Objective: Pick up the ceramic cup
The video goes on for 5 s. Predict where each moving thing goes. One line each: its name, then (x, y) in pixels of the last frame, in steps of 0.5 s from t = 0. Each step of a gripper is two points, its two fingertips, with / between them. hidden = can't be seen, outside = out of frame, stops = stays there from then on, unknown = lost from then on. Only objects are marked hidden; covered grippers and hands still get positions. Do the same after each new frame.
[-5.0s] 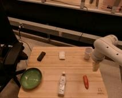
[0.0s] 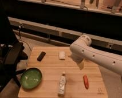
robot's right gripper: (81, 68)/(70, 57) (77, 67)/(65, 57) (74, 66)/(62, 58) (75, 64)/(63, 56) (78, 60)/(67, 50) (87, 57)/(78, 45) (95, 56)/(87, 43) (100, 57)/(94, 44) (95, 57)/(89, 44) (95, 58)/(88, 45) (94, 58)/(87, 45)

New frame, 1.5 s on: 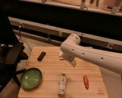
robot's right gripper: (75, 64)/(63, 56) (78, 60)/(67, 50) (87, 57)/(78, 45) (95, 56)/(87, 43) (100, 57)/(94, 44) (95, 57)/(89, 44) (95, 58)/(88, 45) (94, 58)/(87, 45) (94, 59)/(87, 46) (94, 59)/(87, 47) (93, 59)/(86, 48)

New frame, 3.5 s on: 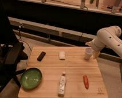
robot's right gripper: (94, 58)/(87, 45) (94, 59)/(87, 46) (94, 59)/(87, 47) (93, 59)/(86, 48) (93, 60)/(86, 48) (93, 60)/(86, 49) (92, 60)/(85, 49) (92, 61)/(85, 50) (91, 61)/(85, 50) stops

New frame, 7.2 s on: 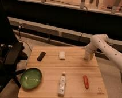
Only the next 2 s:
robot's right gripper: (89, 60)/(83, 50) (90, 59)/(85, 48) (92, 59)/(88, 48) (93, 61)/(90, 50) (93, 61)/(89, 50)

